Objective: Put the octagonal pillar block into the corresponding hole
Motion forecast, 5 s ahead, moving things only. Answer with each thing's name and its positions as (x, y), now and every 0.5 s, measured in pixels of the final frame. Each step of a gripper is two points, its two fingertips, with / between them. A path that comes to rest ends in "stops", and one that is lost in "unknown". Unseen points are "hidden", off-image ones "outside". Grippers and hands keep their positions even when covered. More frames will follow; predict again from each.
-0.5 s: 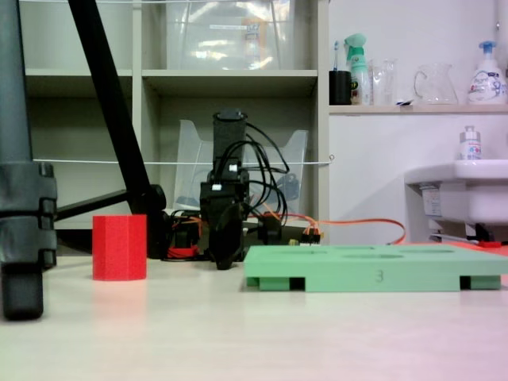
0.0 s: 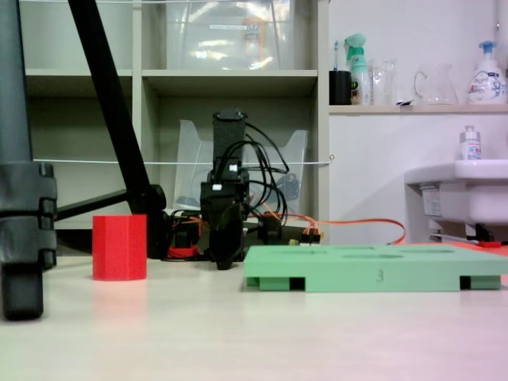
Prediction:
red octagonal block: (120, 247) (120, 247) (120, 247) (120, 247) (121, 247) (125, 247) (129, 246) (129, 246) (129, 246) (129, 246) (186, 217)
black robot gripper: (223, 264)/(224, 268) (179, 213)/(204, 220) (136, 161)/(183, 172) (98, 174)/(158, 193) (83, 191)/(149, 213) (88, 192)/(154, 213) (96, 194)/(160, 214) (96, 210)/(161, 227) (95, 222)/(159, 237) (95, 224)/(159, 239) (152, 199)/(216, 208)

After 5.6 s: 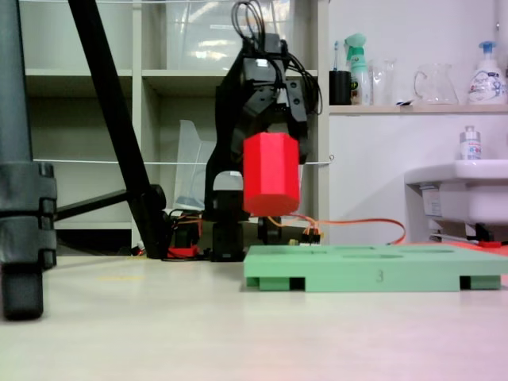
red octagonal block: (271, 174) (334, 193) (367, 207) (369, 219) (370, 232) (373, 247) stops
black robot gripper: (237, 163)/(302, 163) (294, 182)/(362, 177) (325, 197)/(394, 189) (327, 208)/(396, 201) (327, 217)/(398, 212) (324, 204)/(398, 203) (244, 122)/(262, 128) (211, 211)/(214, 219) (224, 254)/(225, 259) (228, 261)/(229, 266) (229, 264)/(229, 268)

